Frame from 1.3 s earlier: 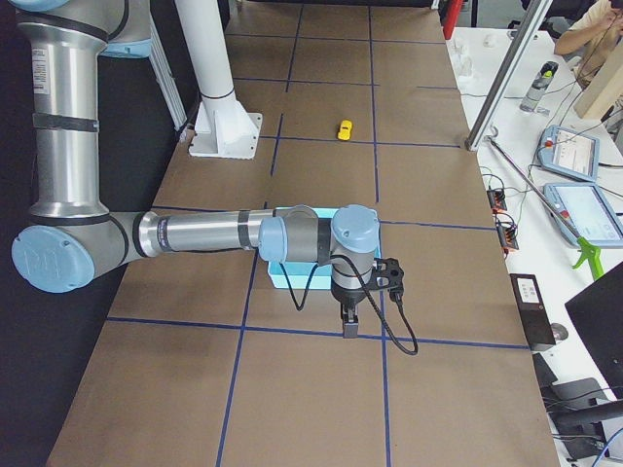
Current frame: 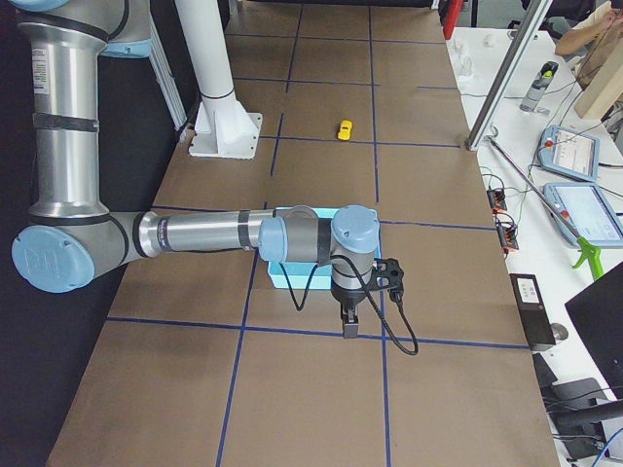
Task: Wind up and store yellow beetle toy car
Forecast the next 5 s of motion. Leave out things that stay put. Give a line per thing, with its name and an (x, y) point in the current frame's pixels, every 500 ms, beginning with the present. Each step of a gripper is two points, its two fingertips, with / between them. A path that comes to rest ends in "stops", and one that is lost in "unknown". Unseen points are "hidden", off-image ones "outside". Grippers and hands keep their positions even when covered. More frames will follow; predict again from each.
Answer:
robot's left gripper: outside outside/(358, 1) outside/(369, 3) (381, 9)/(365, 14) (372, 36)/(352, 36) (365, 58)/(344, 55) (365, 82)/(345, 79) (361, 106)/(340, 102) (359, 117)/(339, 114) (359, 122)/(339, 119) (355, 126)/(335, 122)

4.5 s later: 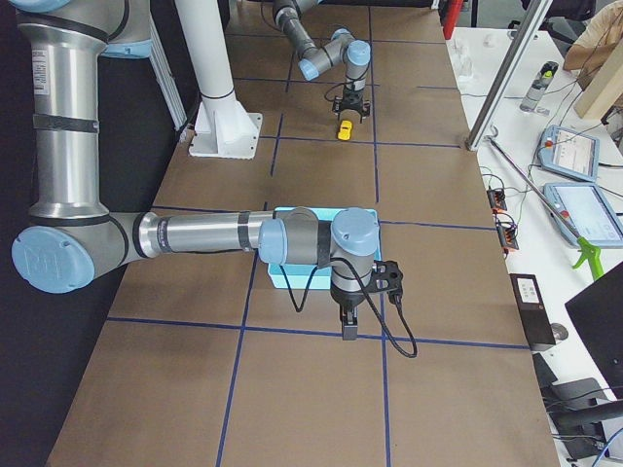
yellow beetle toy car: (345, 129) (345, 129) (345, 129) (346, 127) (346, 125) (346, 125) (345, 125) (344, 125) (343, 126) (341, 122) (339, 115)
robot's left gripper: (359, 122)/(339, 119) (355, 126)/(335, 122) (352, 128)/(333, 125) (352, 129)/(337, 127) (351, 126)/(341, 125) (352, 123)/(342, 122) (351, 124)/(341, 124) (349, 127)/(339, 126) (347, 127)/(337, 127) (345, 126)/(335, 125) (344, 117)/(334, 116)

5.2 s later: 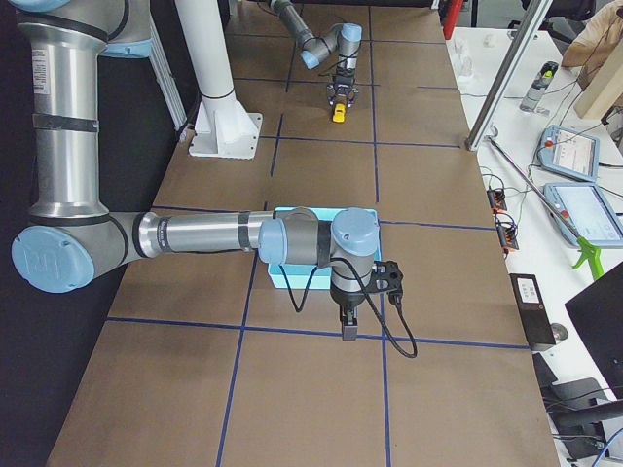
yellow beetle toy car: (339, 113) (334, 149) (329, 185) (326, 206) stops
robot's left gripper: (344, 113)/(333, 111) (347, 102)/(329, 100) (354, 95)/(335, 93) (363, 73)/(344, 72) (366, 41)/(349, 44) (373, 11)/(363, 20) outside/(362, 6) outside outside/(345, 1) stops
robot's right gripper: (344, 301)/(347, 335) (344, 301)/(347, 335) (344, 301)/(347, 335) (341, 310)/(343, 345) (344, 324)/(348, 359) (344, 313)/(350, 348) (346, 244)/(358, 273) (346, 165)/(362, 188) (328, 151)/(349, 167) (319, 170)/(344, 175) (310, 189)/(336, 190)

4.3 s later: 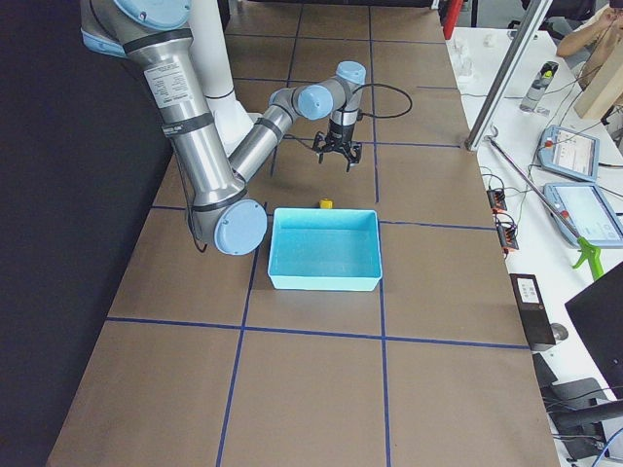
yellow beetle toy car: (325, 210) (325, 210) (325, 210) (325, 210) (325, 210) (325, 210) (325, 210) (327, 207) (329, 196) (329, 188) (324, 210)
robot's left gripper: outside/(345, 2) outside/(344, 1) outside outside outside outside stops
robot's right gripper: (321, 163)/(346, 171) (313, 184)/(339, 186) (310, 197)/(334, 197) (312, 205)/(336, 204) (312, 206)/(337, 206) (312, 209)/(337, 209) (315, 209)/(336, 209) (321, 209)/(332, 210) (324, 194)/(335, 195) (323, 173)/(335, 174) (320, 203)/(332, 203)

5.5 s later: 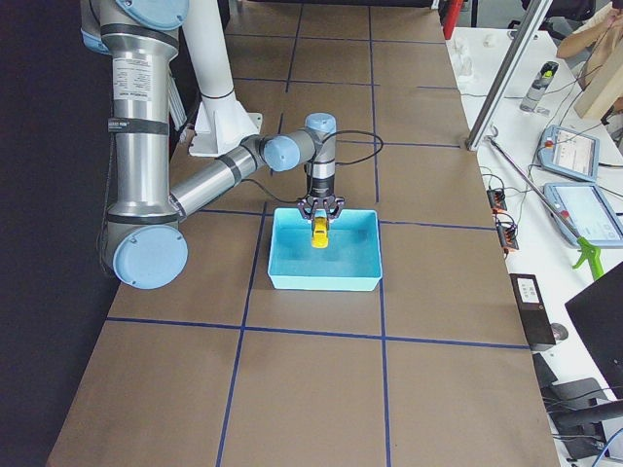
yellow beetle toy car: (320, 233) (322, 243) (323, 253) (322, 255) (322, 256) (322, 256) hidden hidden hidden hidden hidden
robot's right gripper: (313, 232)/(326, 232) (316, 248)/(328, 247) (316, 251)/(330, 251) (309, 243)/(337, 244) (323, 236)/(352, 242) (335, 263)/(364, 280) (318, 294)/(339, 325) (327, 291)/(321, 326) (342, 309)/(331, 343) (344, 310)/(335, 345) (341, 301)/(333, 335)

